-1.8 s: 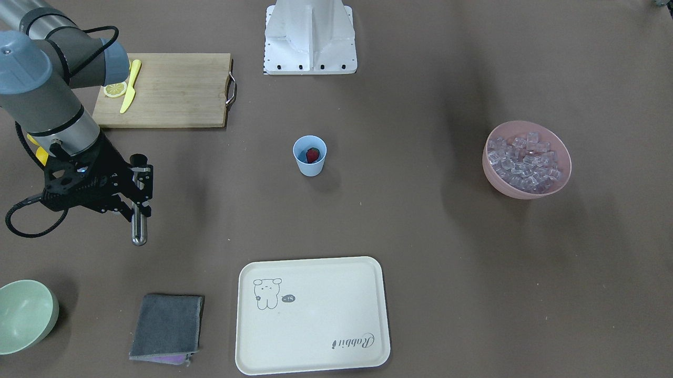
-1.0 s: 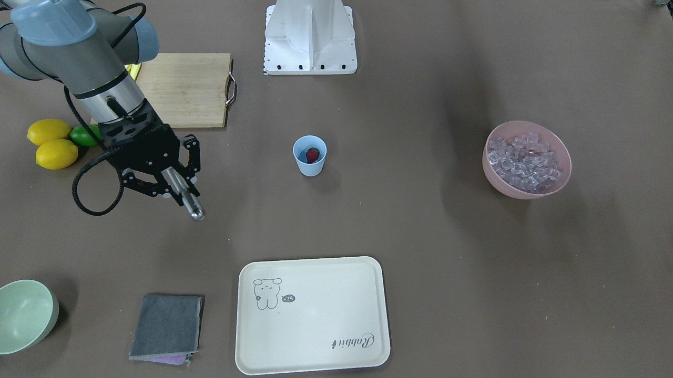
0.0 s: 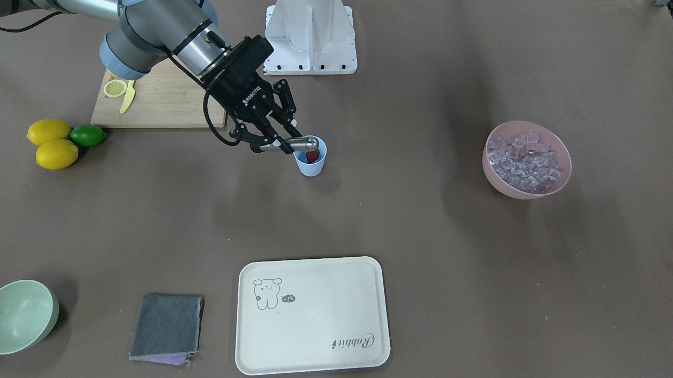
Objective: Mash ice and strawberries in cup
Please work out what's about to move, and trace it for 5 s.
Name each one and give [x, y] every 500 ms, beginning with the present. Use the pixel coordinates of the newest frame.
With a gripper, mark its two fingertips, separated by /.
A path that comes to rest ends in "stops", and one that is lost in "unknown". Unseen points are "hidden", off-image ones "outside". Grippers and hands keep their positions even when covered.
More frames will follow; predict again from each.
steel muddler with black tip: [286, 146] [318, 132] [326, 119] [332, 106] [330, 115] [327, 124] [325, 133] [322, 140] [320, 146] stops
robot's right gripper: [297, 148]/[288, 159] [332, 129]/[325, 139] [350, 107]/[345, 118] [345, 100]/[341, 111] [341, 112]/[337, 123] [341, 118]/[336, 129] [339, 126]/[333, 137] [334, 138]/[329, 149] [331, 145]/[325, 156] [340, 137]/[334, 149] [341, 137]/[335, 148]

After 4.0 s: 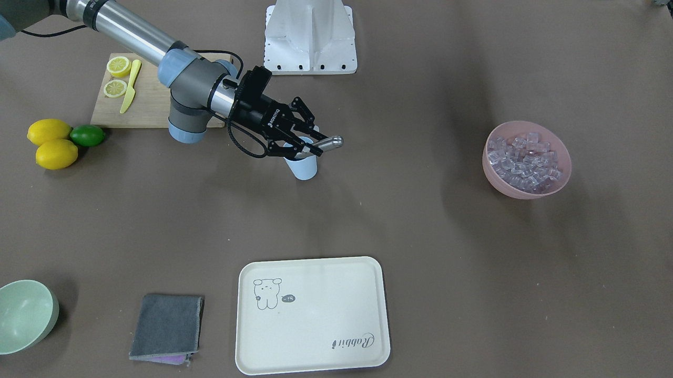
steel muddler with black tip: [320, 146] [321, 147] [323, 148] [325, 149] [329, 149] [319, 138] [301, 121] [282, 104] [217, 136] [146, 173] [88, 205]
robot's right gripper: [330, 145]/[325, 156] [339, 138]/[333, 150] [341, 136]/[335, 147] [337, 146]/[331, 157] [340, 150]/[334, 161] [352, 139]/[346, 151] [354, 107]/[344, 119] [311, 121]/[298, 130] [208, 155]/[194, 159] [124, 197]/[111, 197] [93, 227]/[80, 228]

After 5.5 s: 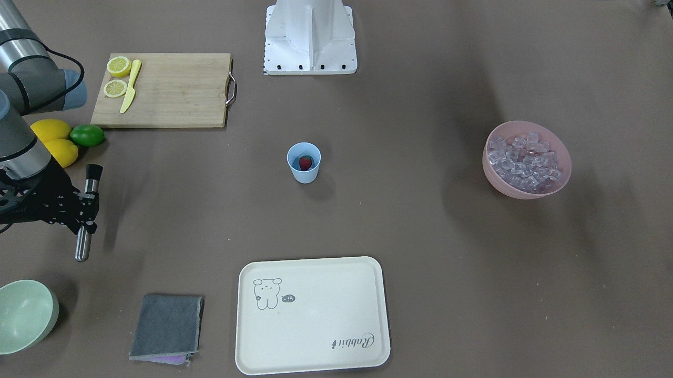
steel muddler with black tip: [88, 213] [98, 207] [108, 200] [116, 195] [120, 194] stops
robot's right gripper: [96, 232]/[83, 233] [109, 222]/[97, 222] [120, 213]/[108, 214] [127, 211]/[115, 211] [128, 211]/[117, 212] [131, 214]/[113, 214] [142, 209]/[103, 211] [84, 219]/[38, 224] outside outside outside

